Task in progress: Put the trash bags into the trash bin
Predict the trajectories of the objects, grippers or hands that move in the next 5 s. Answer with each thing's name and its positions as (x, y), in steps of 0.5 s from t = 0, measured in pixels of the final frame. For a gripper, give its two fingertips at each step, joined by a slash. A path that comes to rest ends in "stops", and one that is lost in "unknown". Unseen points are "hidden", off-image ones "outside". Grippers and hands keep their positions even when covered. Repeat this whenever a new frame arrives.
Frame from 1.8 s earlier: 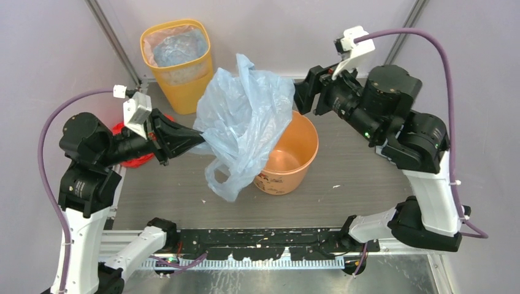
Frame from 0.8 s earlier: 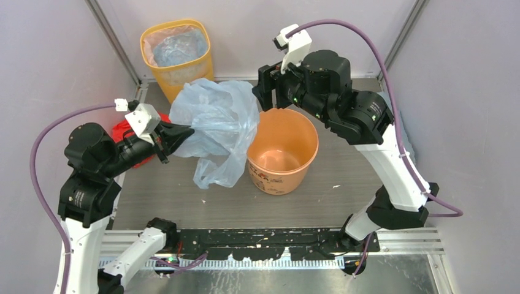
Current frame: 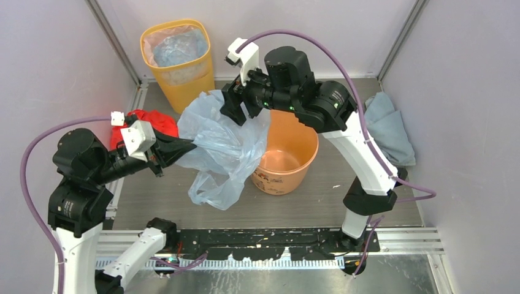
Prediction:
light blue plastic trash bag: (223, 146) (220, 148) (214, 122) (210, 103) (216, 100) (225, 100) (228, 101) (231, 105) (238, 109) (236, 122) (237, 126)
robot's left gripper: (198, 141)/(198, 141) (197, 140)/(197, 140) (185, 129)/(185, 130) (164, 112)/(165, 113) (163, 89)/(164, 89) (181, 86)/(183, 87) (171, 101)/(182, 104) (165, 105)/(184, 111) (193, 121)/(213, 120) (193, 114)/(210, 107) (204, 118)/(218, 108)
robot's right gripper: (221, 110)/(235, 93) (234, 107)/(236, 106) (261, 86)/(261, 86) (291, 69)/(291, 69) (267, 106)/(267, 106) (274, 100)/(274, 100) (270, 69)/(270, 69) (261, 66)/(261, 66) (265, 79)/(265, 79) (264, 95)/(264, 95) (264, 97)/(264, 97)

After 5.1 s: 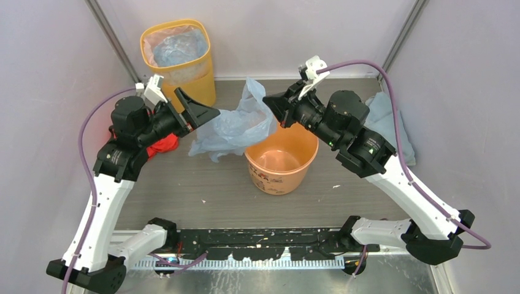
light blue plastic trash bag: (237, 127) (238, 128) (232, 124) (218, 115) (235, 136) (249, 154) (238, 167) (238, 180) (239, 181) (240, 182) (236, 184)
robot's left gripper: (205, 120)/(219, 111) (211, 131)/(221, 125) (209, 122)/(210, 122) (181, 95)/(181, 95) (198, 112)/(198, 112) (212, 132)/(211, 132) (204, 143)/(204, 144) (208, 152)/(207, 153) (209, 154)/(209, 154) (217, 145)/(216, 145) (219, 137)/(219, 138)
robot's right gripper: (264, 97)/(264, 97) (263, 96)/(263, 96) (268, 102)/(268, 102) (282, 116)/(282, 116) (286, 113)/(298, 106) (271, 127)/(279, 117) (267, 147)/(276, 137) (276, 146)/(284, 131) (254, 147)/(260, 134) (248, 154)/(254, 142) (251, 157)/(252, 156)

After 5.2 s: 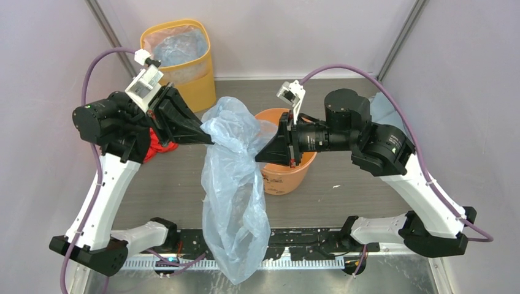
light blue plastic trash bag: (235, 185) (236, 185) (248, 168) (250, 163) (252, 157) (250, 155) (247, 147) (240, 162) (233, 178) (229, 189) (226, 197)
robot's left gripper: (218, 138)/(217, 139) (217, 137)/(216, 137) (226, 121)/(226, 122) (227, 120)/(227, 121) (222, 126)/(221, 127) (213, 133)/(213, 134) (201, 131)/(201, 131) (186, 133)/(186, 134) (195, 138)/(195, 139) (192, 159)/(192, 160) (191, 163)/(191, 164)
robot's right gripper: (256, 157)/(256, 157) (266, 166)/(273, 151) (267, 163)/(274, 147) (260, 149)/(269, 140) (267, 141)/(269, 139) (288, 136)/(290, 134) (305, 137)/(307, 136) (305, 144)/(309, 142) (287, 136)/(307, 123) (242, 143)/(258, 135) (250, 133)/(250, 133)

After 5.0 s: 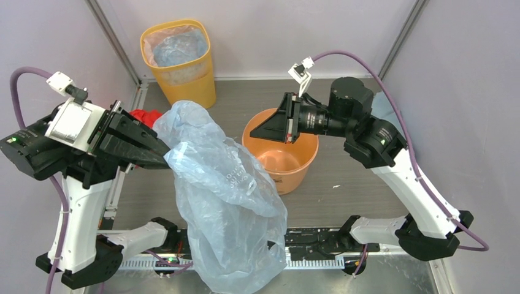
light blue plastic trash bag: (226, 198) (235, 185) (231, 187) (232, 189) (235, 188) (235, 170) (242, 151) (255, 125) (268, 117) (293, 121) (341, 122)
robot's left gripper: (192, 162)/(192, 163) (201, 147)/(201, 148) (203, 148)/(203, 149) (204, 147)/(203, 148) (203, 146)/(203, 147) (205, 146)/(204, 147) (201, 150)/(201, 151) (192, 94)/(192, 100) (186, 71)/(188, 78) (190, 83)/(191, 87) (194, 88)/(195, 91)
robot's right gripper: (251, 132)/(251, 132) (254, 140)/(262, 137) (246, 144)/(246, 144) (255, 150)/(261, 147) (258, 159)/(262, 156) (261, 142)/(261, 142) (285, 118)/(285, 118) (302, 89)/(302, 89) (318, 85)/(318, 85) (332, 76)/(332, 76) (335, 64)/(335, 64)

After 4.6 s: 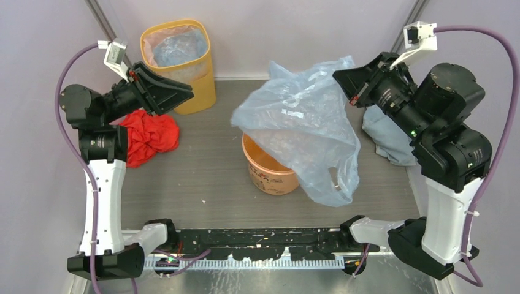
light blue plastic trash bag: (304, 126) (355, 121) (298, 123) (291, 131) (284, 138) (281, 145) (281, 147) (282, 148) (284, 148) (286, 148) (262, 127)
robot's left gripper: (191, 86)/(192, 91) (193, 75)/(193, 78) (206, 72)/(200, 78) (218, 74)/(212, 79) (226, 85)/(223, 86) (224, 103)/(226, 101) (221, 116)/(226, 112) (225, 110)/(229, 104) (231, 112)/(234, 104) (232, 125)/(232, 124) (232, 69)/(232, 69)
robot's right gripper: (337, 72)/(337, 72) (324, 60)/(324, 60) (268, 63)/(268, 63) (268, 81)/(268, 81) (265, 100)/(265, 100) (265, 105)/(265, 105) (269, 112)/(269, 112) (268, 114)/(268, 114) (266, 114)/(266, 114) (265, 114)/(265, 114) (269, 117)/(269, 117)

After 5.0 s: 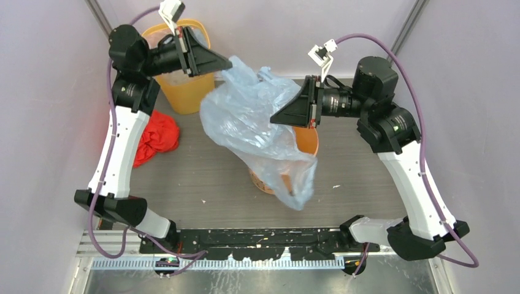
light blue plastic trash bag: (258, 123) (238, 100) (236, 102) (234, 105) (233, 107) (232, 107) (245, 110) (272, 97) (294, 96) (313, 102) (331, 108)
robot's left gripper: (232, 62)/(232, 62) (226, 49)/(225, 49) (217, 56)/(216, 56) (217, 61)/(216, 61) (219, 62)/(219, 62) (218, 66)/(217, 66) (215, 69)/(214, 69) (200, 65)/(199, 66) (197, 56)/(194, 56) (200, 64)/(198, 63) (201, 67)/(198, 66)
robot's right gripper: (270, 119)/(271, 118) (271, 119)/(282, 113) (271, 88)/(285, 92) (293, 91)/(306, 89) (280, 89)/(294, 87) (281, 76)/(285, 75) (303, 71)/(303, 71) (339, 47)/(339, 47) (369, 28)/(369, 28) (297, 80)/(297, 80) (306, 47)/(306, 47)

